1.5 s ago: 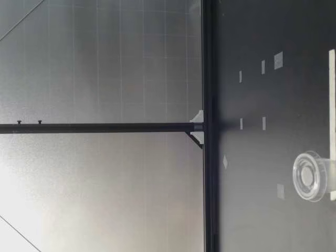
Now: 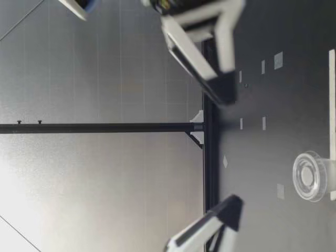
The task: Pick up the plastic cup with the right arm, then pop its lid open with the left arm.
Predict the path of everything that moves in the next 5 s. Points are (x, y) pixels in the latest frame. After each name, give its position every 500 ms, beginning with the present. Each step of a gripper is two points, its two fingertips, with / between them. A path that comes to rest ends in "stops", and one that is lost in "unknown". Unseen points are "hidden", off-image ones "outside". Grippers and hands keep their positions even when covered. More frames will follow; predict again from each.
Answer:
clear plastic cup with lid: (315, 176) (315, 176) (315, 175) (311, 173) (302, 169) (292, 166) (250, 160) (186, 154) (146, 145) (144, 133) (141, 120)
left gripper: (239, 199)/(232, 196) (280, 194)/(274, 190) (295, 190)/(288, 186) (303, 193)/(296, 189) (275, 192)/(269, 189) (248, 191)/(242, 189) (221, 188)/(202, 185) (194, 183)/(154, 180) (176, 180)/(130, 177) (172, 183)/(144, 177) (168, 185)/(157, 177)
right gripper: (230, 102)/(221, 107) (299, 137)/(281, 130) (331, 158)/(311, 147) (334, 171)/(317, 158) (325, 168)/(309, 157) (317, 166)/(302, 156) (272, 164)/(260, 155) (204, 163)/(195, 155) (162, 158)/(156, 152) (161, 147)/(156, 143) (159, 137)/(156, 134)

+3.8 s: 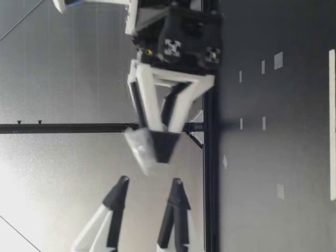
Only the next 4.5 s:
clear plastic cup with lid: (148, 150) (145, 137) (142, 125) (141, 116) (146, 119) (147, 119) (151, 120) stops
left gripper: (177, 180)/(125, 177) (173, 182)/(138, 177) (169, 184)/(152, 177) (166, 186)/(162, 177) stops
right gripper: (163, 162)/(156, 155) (161, 151)/(156, 146) (160, 141)/(156, 137) (160, 134)/(157, 131) (164, 137)/(162, 134) (166, 137)/(163, 134) (169, 137)/(166, 134) stops

